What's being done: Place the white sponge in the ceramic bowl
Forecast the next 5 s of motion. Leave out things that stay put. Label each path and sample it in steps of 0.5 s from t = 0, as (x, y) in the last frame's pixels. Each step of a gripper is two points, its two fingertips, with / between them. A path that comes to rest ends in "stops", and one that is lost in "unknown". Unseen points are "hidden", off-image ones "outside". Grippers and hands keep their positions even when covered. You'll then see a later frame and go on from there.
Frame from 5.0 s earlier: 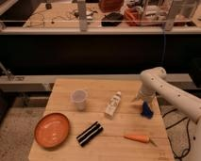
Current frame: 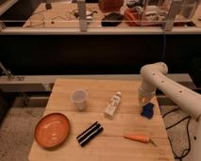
robot's right gripper: (142, 104)/(139, 103) (138, 103)/(136, 102) (137, 103)/(135, 103) (143, 106)/(136, 103) (135, 104)/(133, 104) (139, 105)/(134, 103) (138, 106)/(132, 103) (133, 105)/(131, 104) (141, 107)/(129, 104) (141, 108)/(123, 104) (146, 108)/(125, 103)

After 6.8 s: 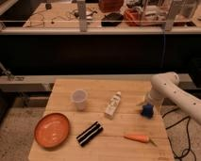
dark blue sponge: (147, 111) (147, 111) (147, 111) (147, 111) (146, 111) (146, 111) (145, 110) (144, 109) (142, 107) (138, 104) (134, 101)
robot's right gripper: (157, 111)/(136, 105) (158, 113)/(138, 106) (157, 114)/(137, 108) (156, 112)/(137, 107) (152, 110)/(138, 105) (147, 109)/(143, 108) (144, 108)/(143, 108) (142, 106)/(141, 106) (140, 104)/(139, 104) (136, 101)/(135, 101) (133, 99)/(132, 99)

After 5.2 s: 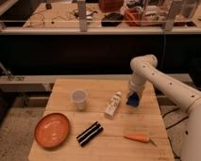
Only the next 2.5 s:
dark blue sponge: (133, 100) (129, 97) (125, 95) (119, 95) (112, 95) (105, 95)
robot's right gripper: (131, 98)/(130, 98) (128, 95)/(126, 95) (123, 94)/(122, 94) (119, 93)/(117, 93) (112, 93)/(111, 93) (104, 93)/(102, 93)

